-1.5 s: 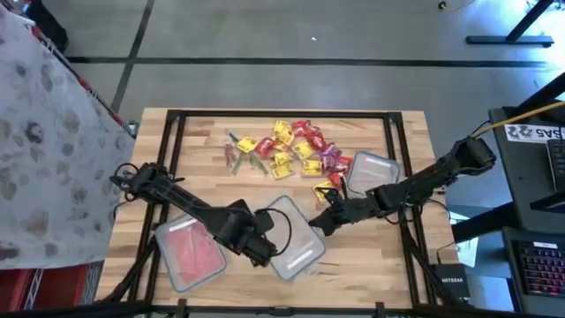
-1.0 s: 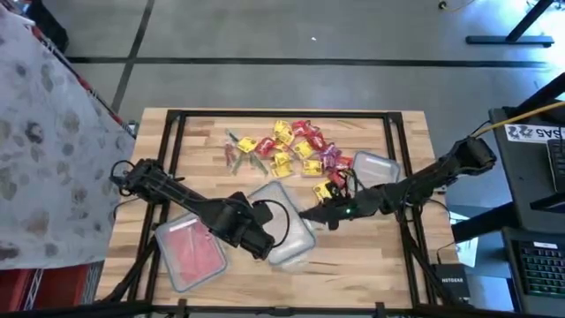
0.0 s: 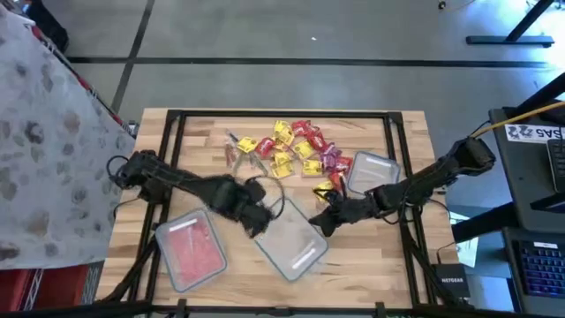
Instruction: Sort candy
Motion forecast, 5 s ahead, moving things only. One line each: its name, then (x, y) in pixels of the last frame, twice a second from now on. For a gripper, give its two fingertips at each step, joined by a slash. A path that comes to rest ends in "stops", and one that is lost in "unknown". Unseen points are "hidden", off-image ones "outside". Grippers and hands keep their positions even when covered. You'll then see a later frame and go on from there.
clear plastic container: (290, 240) (291, 241) (291, 241) (289, 245) (286, 238) (286, 236) (286, 233) (285, 233) (283, 233) (269, 222) (258, 213)
clear lid with teal rim: (289, 238) (290, 239) (290, 240) (288, 245) (282, 238) (307, 259) (352, 251) (364, 243) (353, 252) (340, 229) (339, 230)
left gripper: (267, 226)/(262, 231) (272, 216)/(267, 220) (277, 205)/(271, 208) (278, 207)/(272, 210) (271, 201)/(265, 204) (261, 189)/(256, 193) (254, 186)/(248, 190) (252, 189)/(247, 193) (253, 188)/(248, 191) (252, 188)/(247, 192) (249, 193)/(244, 197)
right gripper: (308, 221)/(311, 224) (309, 220)/(312, 224) (310, 220)/(313, 223) (306, 224)/(309, 228) (302, 219)/(305, 222) (326, 238)/(329, 241) (364, 245)/(367, 249) (373, 251)/(377, 254) (365, 265)/(369, 268) (350, 239)/(353, 242) (348, 239)/(352, 241)

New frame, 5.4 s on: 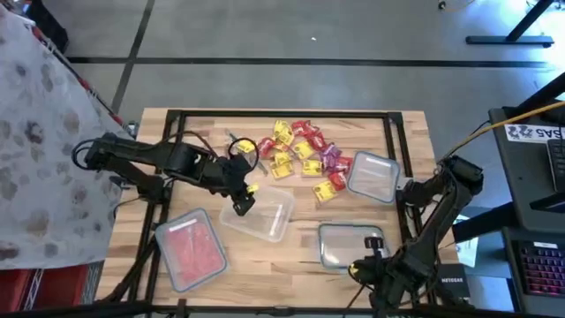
clear plastic container: (257, 212) (267, 215) (276, 219) stops
left gripper: (249, 196)/(244, 200) (250, 200)/(245, 204) (251, 203)/(247, 207) (241, 203)/(236, 208) (231, 189)/(227, 193) (236, 167)/(230, 171) (240, 158)/(233, 162) (241, 157)/(234, 161) (241, 159)/(234, 163) (240, 167)/(236, 170) (250, 174)/(245, 177)
right gripper: (364, 267)/(368, 269) (357, 245)/(357, 254) (351, 224)/(346, 240) (331, 193)/(329, 212) (305, 164)/(308, 181) (306, 158)/(315, 171) (315, 167)/(325, 177) (317, 179)/(326, 187) (312, 180)/(318, 188) (297, 168)/(300, 176) (295, 165)/(299, 173)

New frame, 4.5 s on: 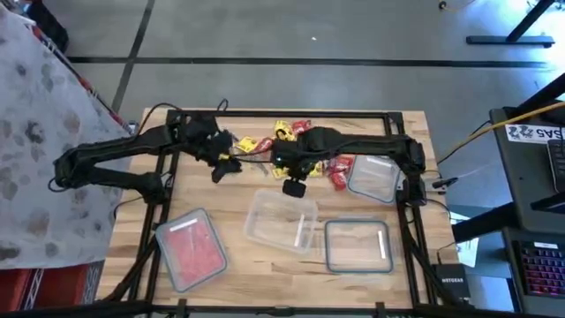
clear plastic container: (280, 220) (280, 220) (280, 220) (282, 216) (290, 201) (294, 197) stops
left gripper: (240, 167)/(236, 170) (250, 174)/(245, 177) (260, 181)/(255, 184) (268, 184)/(263, 187) (268, 177)/(264, 180) (263, 169)/(259, 173) (254, 160)/(249, 163) stops
right gripper: (297, 168)/(300, 176) (295, 165)/(299, 173) (293, 162)/(297, 170) (292, 160)/(296, 168) (292, 163)/(295, 171) (288, 173)/(290, 181) (283, 181)/(284, 190) (283, 184)/(285, 193) (282, 186)/(284, 195) (280, 189)/(282, 198) (279, 190)/(280, 199)

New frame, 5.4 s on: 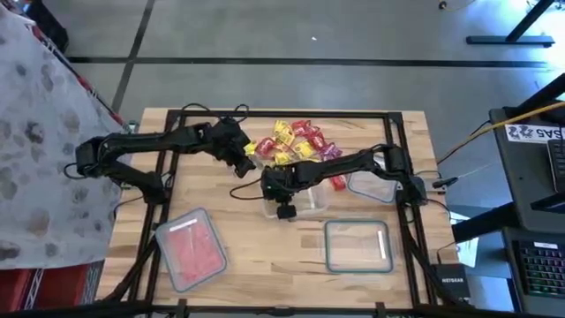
left gripper: (252, 164)/(247, 168) (253, 170)/(248, 173) (251, 171)/(246, 175) (250, 172)/(245, 176) (250, 172)/(245, 176) (249, 172)/(244, 175) (245, 174)/(240, 177) (241, 178)/(236, 181) (251, 184)/(246, 188) stops
right gripper: (279, 188)/(280, 197) (275, 181)/(277, 195) (294, 150)/(296, 165) (308, 138)/(311, 153) (312, 152)/(315, 167) (310, 159)/(313, 169) (305, 156)/(307, 164) (297, 151)/(299, 159) (283, 175)/(285, 183) (279, 179)/(282, 188) (278, 173)/(283, 184)

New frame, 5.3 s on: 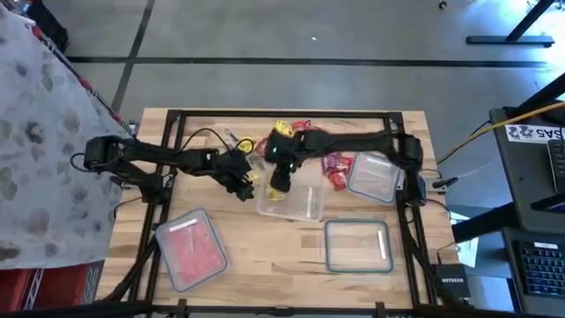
yellow wrapped candy: (275, 192) (275, 192) (276, 192) (276, 194) (275, 196) (275, 196) hidden hidden hidden (274, 210) (268, 210)
yellow wrapped candy: (276, 186) (276, 186) (276, 187) (276, 188) (275, 190) (275, 190) hidden hidden hidden (274, 200) (269, 199)
yellow wrapped candy: hidden (282, 158) (282, 158) (282, 158) hidden hidden hidden hidden hidden hidden (270, 189)
right gripper: (279, 165)/(284, 178) (285, 143)/(292, 155) (280, 150)/(289, 160) (282, 149)/(288, 156) (287, 155)/(291, 162) (286, 182)/(288, 190) (279, 194)/(280, 202) (279, 193)/(279, 201) (283, 189)/(282, 197) (282, 189)/(281, 198) (279, 186)/(278, 198)

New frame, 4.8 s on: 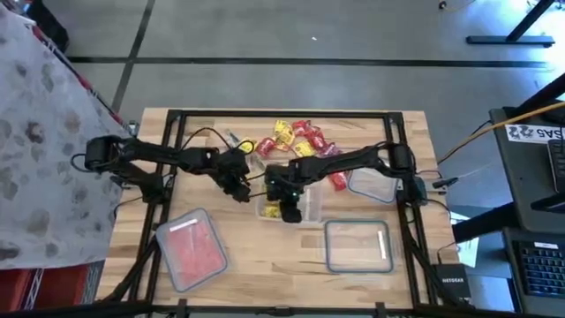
left gripper: (250, 189)/(245, 193) (250, 189)/(245, 193) (250, 188)/(245, 192) (252, 186)/(246, 190) (251, 184)/(246, 188) (250, 182)/(245, 186) (247, 171)/(242, 174) stops
right gripper: (278, 192)/(277, 201) (285, 171)/(285, 184) (296, 140)/(300, 153) (297, 139)/(305, 149) (294, 147)/(299, 154) (278, 149)/(283, 156) (268, 186)/(271, 194) stops

